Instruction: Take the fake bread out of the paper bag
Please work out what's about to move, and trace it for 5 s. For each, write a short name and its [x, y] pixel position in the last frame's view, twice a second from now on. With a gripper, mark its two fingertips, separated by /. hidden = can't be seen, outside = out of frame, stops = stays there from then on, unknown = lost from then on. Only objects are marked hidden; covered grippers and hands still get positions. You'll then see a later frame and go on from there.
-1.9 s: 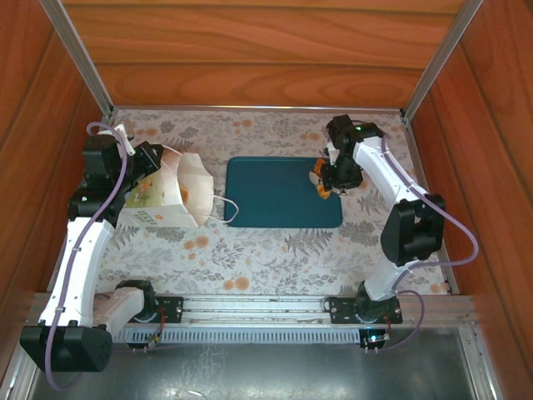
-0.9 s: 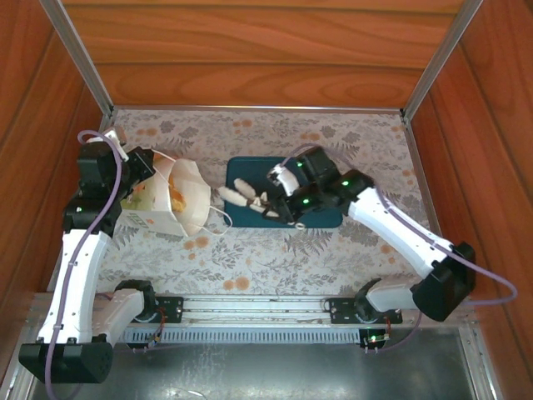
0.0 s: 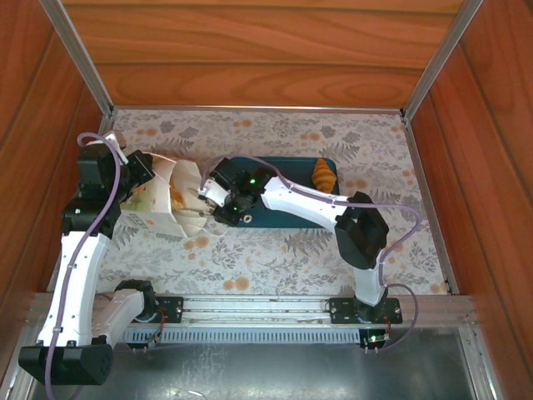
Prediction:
long ridged bread: [171, 197] [174, 196] [177, 195] [177, 195] [174, 196] [174, 194] [185, 192] [236, 190] [261, 192] [274, 192] [280, 194]
cream-tipped tongs: [212, 210] [213, 210] [214, 210] [213, 211] [205, 212] [210, 213] [223, 214] [265, 219] [285, 216] [295, 213] [305, 204]
robot's left gripper: [149, 156]/[149, 156] [150, 156]/[150, 156] [152, 158]/[152, 157] [153, 157]/[153, 157] [154, 157]/[154, 157] [154, 157]/[154, 157] [153, 156]/[153, 156] [156, 149]/[156, 149] stops
robot's right gripper: [217, 221]/[223, 210] [211, 224]/[215, 214] [217, 221]/[221, 215] [221, 224]/[226, 215] [218, 223]/[222, 210] [216, 216]/[218, 207] [223, 220]/[227, 212] [269, 228]/[275, 226] [283, 223]/[289, 224] [295, 219]/[304, 222] [306, 209]/[317, 211]

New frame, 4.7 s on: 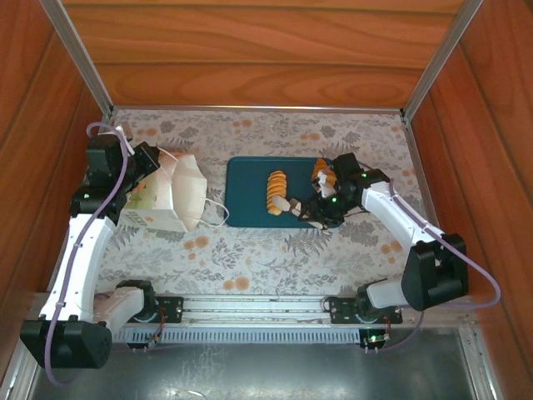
long ridged bread: [277, 193] [283, 195] [282, 195] [282, 195] [283, 194] [293, 186] [298, 180] stops
cream-tipped tongs: [298, 212] [309, 198] [294, 196] [291, 198] [293, 198] [303, 190] [309, 183] [311, 182] stops
robot's right gripper: [299, 220]/[309, 222] [307, 205]/[319, 206] [292, 202]/[307, 200] [289, 206]/[303, 205] [291, 207]/[302, 205] [302, 195]/[313, 193] [308, 189]/[319, 187] [310, 189]/[322, 186] stops

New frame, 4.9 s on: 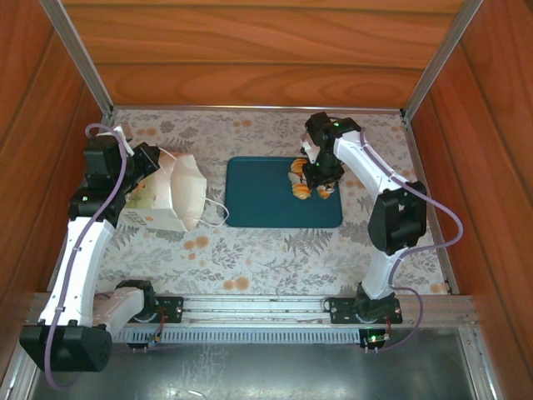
cream-tipped tongs: [311, 182] [315, 171] [302, 170] [256, 200] [204, 219] [189, 221] [177, 211] [181, 213] [182, 210] [177, 199] [179, 198]
robot's left gripper: [157, 149]/[157, 148] [157, 148]/[157, 148] [151, 148]/[151, 148] [148, 156]/[148, 155] [148, 159]/[148, 159] [148, 160]/[148, 160] [149, 160]/[149, 160] [149, 160]/[149, 160] [149, 160]/[149, 160] [150, 160]/[150, 160] [159, 156]/[159, 156]
robot's right gripper: [311, 188]/[324, 184] [313, 178]/[325, 175] [303, 180]/[313, 177] [260, 209]/[266, 204] [209, 229]/[216, 222] [198, 232]/[207, 223] [182, 223]/[192, 215] [193, 222]/[201, 216] [192, 216]/[201, 211] [181, 206]/[193, 202] [183, 208]/[190, 206]

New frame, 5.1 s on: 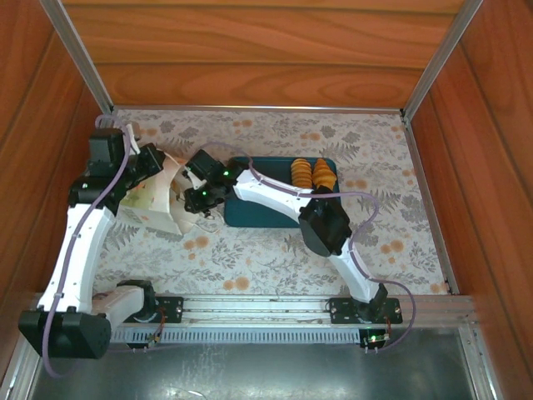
paper bag: [162, 193] [177, 177] [182, 178] [183, 182] [183, 180] [183, 179] stops
golden croissant: [167, 188] [192, 177] [197, 177] [201, 188] [202, 185] [203, 183] [204, 183] [209, 184] [215, 189] [224, 186] [253, 189]
cream-tipped tongs: [180, 198] [200, 193] [213, 190] [224, 204] [220, 201] [218, 199] [219, 200] [225, 202] [232, 206] [244, 207] [273, 211]
robot's left gripper: [164, 154]/[164, 154] [179, 142]/[179, 142] [172, 148]/[172, 148] [178, 149]/[178, 149] [184, 146]/[184, 146] [184, 143]/[184, 143] [183, 142]/[183, 142] [180, 141]/[180, 141] stops
robot's right gripper: [188, 207]/[195, 205] [207, 198]/[214, 197] [215, 198]/[221, 197] [224, 213]/[233, 210] [226, 207]/[238, 200] [219, 204]/[231, 196] [220, 206]/[229, 200] [226, 208]/[235, 204] [233, 213]/[241, 210] [243, 213]/[251, 209] [279, 216]/[287, 212]

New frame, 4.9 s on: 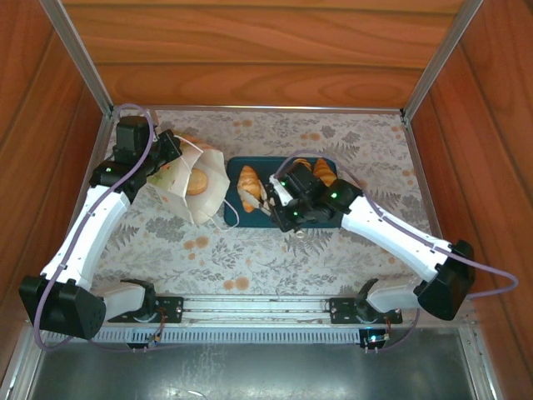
golden croissant: [249, 188] [269, 190] [275, 189] [274, 188] [274, 188] [276, 186] [277, 184] [279, 182] stops
cream-tipped tongs: [270, 212] [285, 209] [287, 203] [284, 195] [281, 193] [286, 191] [287, 188] [288, 185] [289, 182] [288, 178] [267, 194]
robot's right gripper: [272, 219]/[280, 215] [292, 212]/[301, 210] [282, 211]/[293, 207] [285, 203]/[299, 197] [279, 201]/[293, 197] [286, 199]/[295, 195] [292, 192]/[300, 188] [293, 191]/[303, 185] [291, 189]/[303, 182] [290, 181]/[302, 175] [270, 204]/[279, 197]

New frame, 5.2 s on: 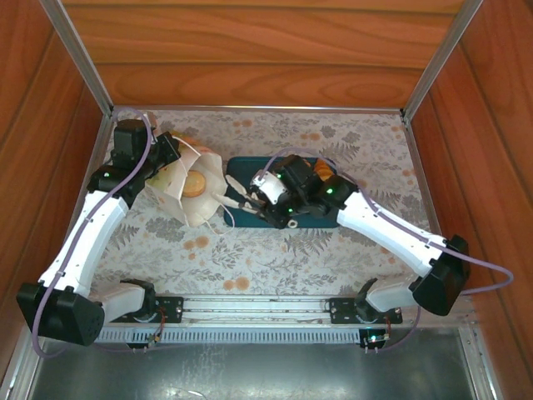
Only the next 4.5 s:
round bun: [192, 182] [193, 183] [192, 183] [190, 183] [192, 182] [197, 181] [217, 186] [244, 196] [251, 202] [258, 203]
cream-tipped tongs: [254, 206] [235, 210] [220, 208] [212, 206] [213, 205] [229, 205] [255, 212] [277, 220] [281, 222] [288, 226]
robot's right gripper: [258, 216]/[265, 207] [241, 218]/[247, 207] [233, 217]/[238, 203] [226, 210]/[230, 196] [227, 209]/[229, 201] [230, 212]/[234, 205] [258, 225]/[262, 220] [280, 231]/[284, 231] [280, 224]/[284, 227] [287, 231]/[292, 236]

